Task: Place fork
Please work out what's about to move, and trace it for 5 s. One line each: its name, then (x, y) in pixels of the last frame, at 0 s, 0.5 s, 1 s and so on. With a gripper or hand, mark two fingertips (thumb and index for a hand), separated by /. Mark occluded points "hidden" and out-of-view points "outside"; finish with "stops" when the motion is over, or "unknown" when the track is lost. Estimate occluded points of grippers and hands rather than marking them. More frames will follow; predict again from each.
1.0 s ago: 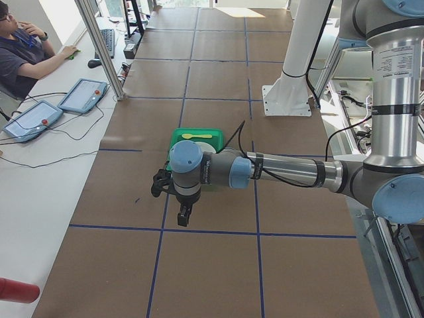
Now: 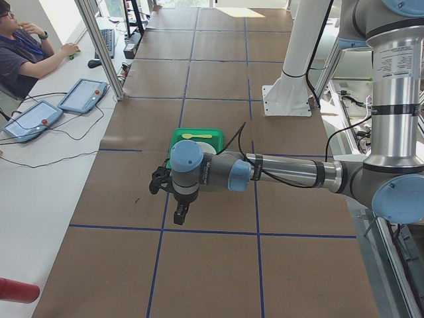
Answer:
black robot gripper: (178, 224)/(180, 221) (176, 198)/(177, 195) (177, 179)/(178, 176) (184, 175)/(185, 172) (192, 171)/(192, 168) (196, 169)/(197, 165) (198, 170)/(199, 165) (199, 167)/(199, 163) (199, 165)/(199, 161) (198, 164)/(198, 162) (196, 166)/(196, 163)
human hand on the left: (21, 28)/(18, 24) (26, 27)/(23, 22) (28, 26)/(26, 21) (26, 26)/(24, 21) (25, 26)/(22, 21) (23, 25)/(21, 20) (21, 25)/(19, 19) (20, 25)/(17, 19) (18, 25)/(16, 19) stops
human hand on the right: (74, 46)/(79, 48) (91, 38)/(98, 38) (102, 33)/(109, 32) (98, 35)/(104, 35) (93, 37)/(100, 37) (93, 45)/(99, 46) (95, 58)/(101, 60) (94, 59)/(101, 62) (93, 59)/(100, 62) (89, 60)/(96, 62) (87, 61)/(95, 64)

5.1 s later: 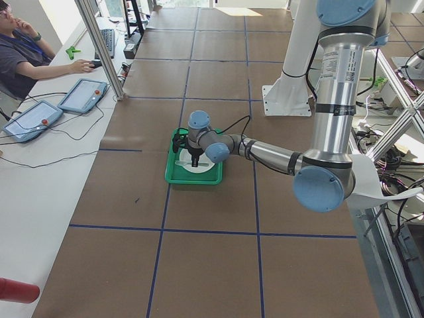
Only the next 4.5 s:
pale green plastic fork: (192, 164) (193, 169) (194, 175) (195, 178) (195, 178) (195, 178) hidden hidden hidden hidden
black robot gripper: (195, 166)/(195, 164) (195, 172)/(195, 169) (195, 177)/(195, 174) (195, 181)/(195, 178) (194, 185)/(194, 180) (186, 203)/(187, 199) (184, 218)/(185, 214) (184, 230)/(185, 226) (184, 239)/(185, 235) (182, 237)/(184, 233)
human hand on the right: (87, 62)/(94, 64) (87, 62)/(94, 64) (87, 62)/(94, 64) (87, 62)/(94, 64) (87, 62)/(94, 64) (87, 62)/(94, 64) (87, 62)/(94, 64) (87, 62)/(94, 64) (86, 60)/(93, 63) (81, 54)/(88, 56)

